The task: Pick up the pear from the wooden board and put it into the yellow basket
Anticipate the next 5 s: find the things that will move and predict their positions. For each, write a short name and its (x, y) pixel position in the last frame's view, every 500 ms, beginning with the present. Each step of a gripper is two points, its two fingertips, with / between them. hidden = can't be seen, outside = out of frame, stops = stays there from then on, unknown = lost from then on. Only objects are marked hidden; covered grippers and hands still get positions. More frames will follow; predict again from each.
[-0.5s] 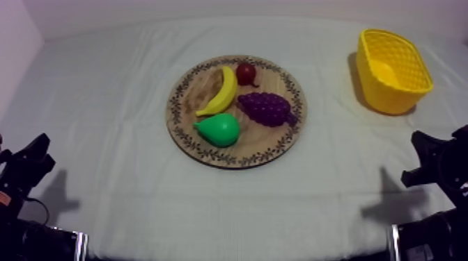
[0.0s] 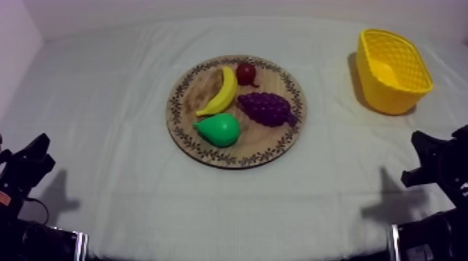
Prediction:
green toy pear: (219, 129) (219, 129) (219, 129) (219, 129) (219, 129) (219, 129) (219, 129) (219, 129) (219, 131) (237, 102) (265, 54)
right gripper: (413, 136)/(417, 131) (393, 124)/(396, 119) (373, 113)/(375, 107) (325, 87)/(326, 81) (258, 92)/(258, 84) (232, 104)/(228, 83) (223, 129)/(222, 95) (217, 148)/(220, 111) (216, 150)/(218, 117) (230, 121)/(237, 92) (255, 71)/(269, 46)

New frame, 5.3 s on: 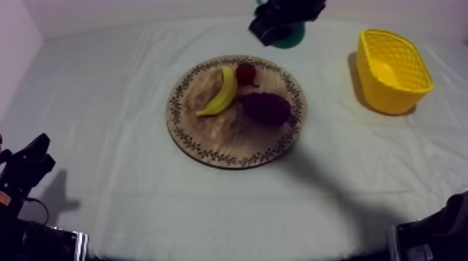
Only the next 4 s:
green toy pear: (282, 26) (349, 12) (401, 27) (394, 55) (394, 62) (393, 70) (393, 77) stops
right gripper: (270, 42)/(289, 18) (335, 17)/(359, 10) (388, 28)/(412, 26) (382, 57)/(406, 53) (399, 54)/(416, 51) (415, 52)/(425, 48) (432, 50)/(435, 46) (434, 110)/(437, 105) (415, 139)/(419, 134)

